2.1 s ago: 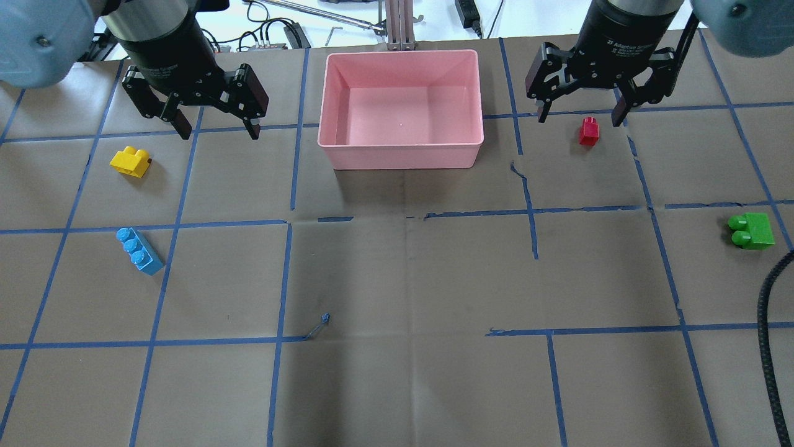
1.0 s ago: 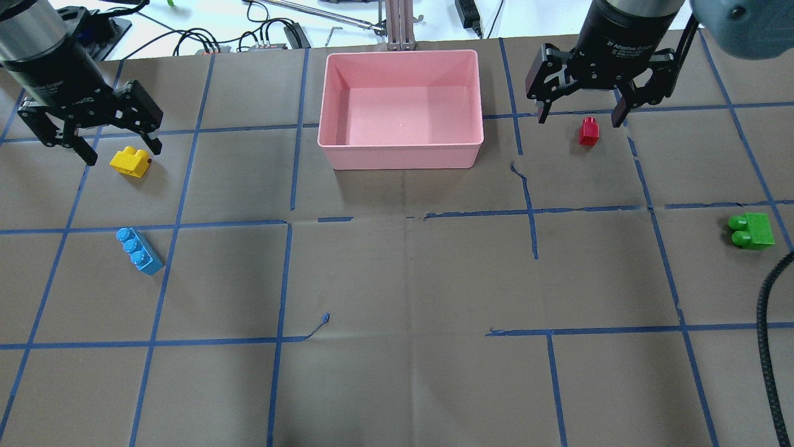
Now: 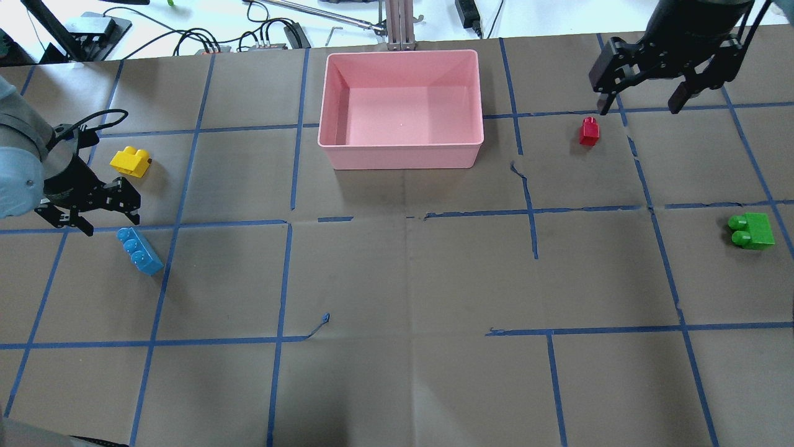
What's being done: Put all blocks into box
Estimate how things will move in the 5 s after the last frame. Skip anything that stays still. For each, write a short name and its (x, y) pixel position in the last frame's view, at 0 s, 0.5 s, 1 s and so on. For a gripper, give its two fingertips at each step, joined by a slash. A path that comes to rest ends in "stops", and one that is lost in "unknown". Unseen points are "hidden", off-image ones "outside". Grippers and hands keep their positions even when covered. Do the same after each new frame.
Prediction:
blue block: (139, 250) (141, 248) (143, 246) (159, 225) (225, 151) (309, 107) (337, 115) (361, 122) stops
green block: (751, 230) (751, 230) (751, 230) (751, 230) (751, 230) (751, 229) (756, 228) (759, 218) (748, 147) (729, 81) (612, 79)
robot's left gripper: (95, 229)/(137, 218) (114, 245)/(152, 235) (131, 251)/(154, 245) (144, 225)/(160, 223) (218, 139)/(235, 141) (311, 91)/(326, 97) (351, 87)/(365, 94) (296, 78)/(334, 92) (170, 102)/(214, 109) (112, 131)/(146, 147) (97, 139)/(115, 166)
robot's right gripper: (600, 112)/(666, 111) (734, 116)/outside outside (769, 178)/outside (734, 211)/(784, 216) (732, 225)/(780, 228) (736, 233)/(776, 236) (745, 223)/(778, 226) (762, 160)/outside (699, 81)/(736, 80) (554, 68)/(588, 70)

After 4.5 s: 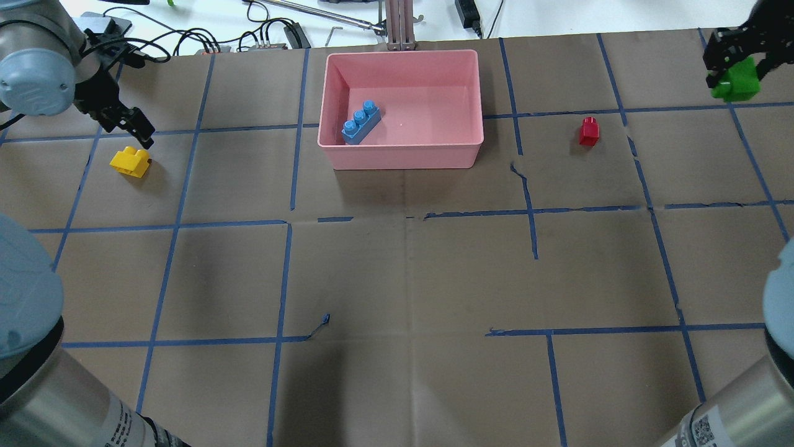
green block: (737, 81) (621, 79) (505, 77) (449, 104) (429, 121) (434, 128) stops
yellow block: (130, 161) (130, 161) (130, 161) (130, 161) (130, 161) (130, 161) (131, 161) (132, 160) (135, 152) (165, 130) (240, 95)
robot's left gripper: (115, 129)/(151, 144) (96, 139)/(116, 166) (106, 137)/(111, 171) (122, 135)/(118, 170) (133, 138)/(126, 172) (134, 145)/(127, 180) (138, 150)/(131, 182) (137, 153)/(135, 175) (140, 145)/(138, 168) (173, 116)/(173, 139) (238, 87)/(240, 110)
robot's right gripper: (707, 85)/(744, 83) (565, 67)/(599, 69) (473, 82)/(504, 85) (418, 115)/(446, 118) (410, 109)/(443, 113) (428, 92)/(473, 97) (514, 81)/(561, 82) (569, 98)/(612, 100) (568, 118)/(608, 122) (575, 126)/(601, 128) (588, 114)/(603, 115)

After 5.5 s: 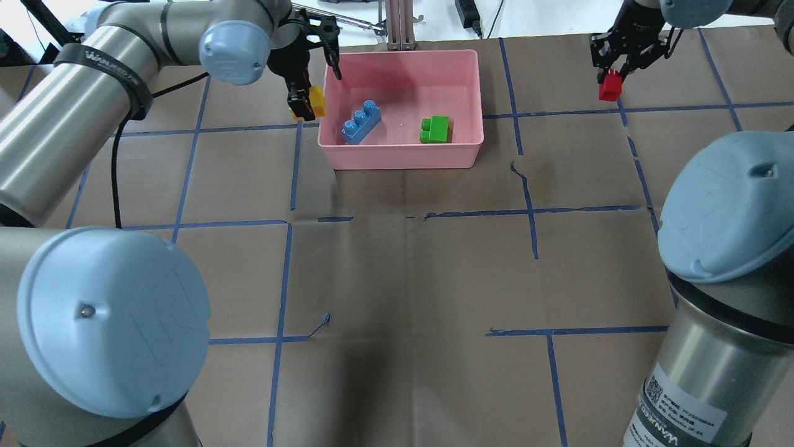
yellow block: (308, 103) (352, 118) (387, 140) (392, 145) stops
red block: (610, 86) (615, 59) (576, 56) (500, 67) (451, 85) (411, 105) (392, 114) stops
robot's left gripper: (321, 96)/(322, 119) (350, 97)/(352, 123) (337, 84)/(344, 120) (283, 74)/(305, 107) (246, 68)/(284, 96) (199, 124)/(247, 145) (181, 143)/(240, 146) stops
robot's right gripper: (604, 75)/(621, 76) (603, 56)/(622, 57) (564, 53)/(583, 54) (484, 65)/(501, 67) (424, 91)/(440, 94) (410, 92)/(442, 99) (424, 74)/(468, 83) (480, 66)/(529, 70) (520, 86)/(577, 89) (534, 107)/(598, 112) (530, 111)/(594, 117)

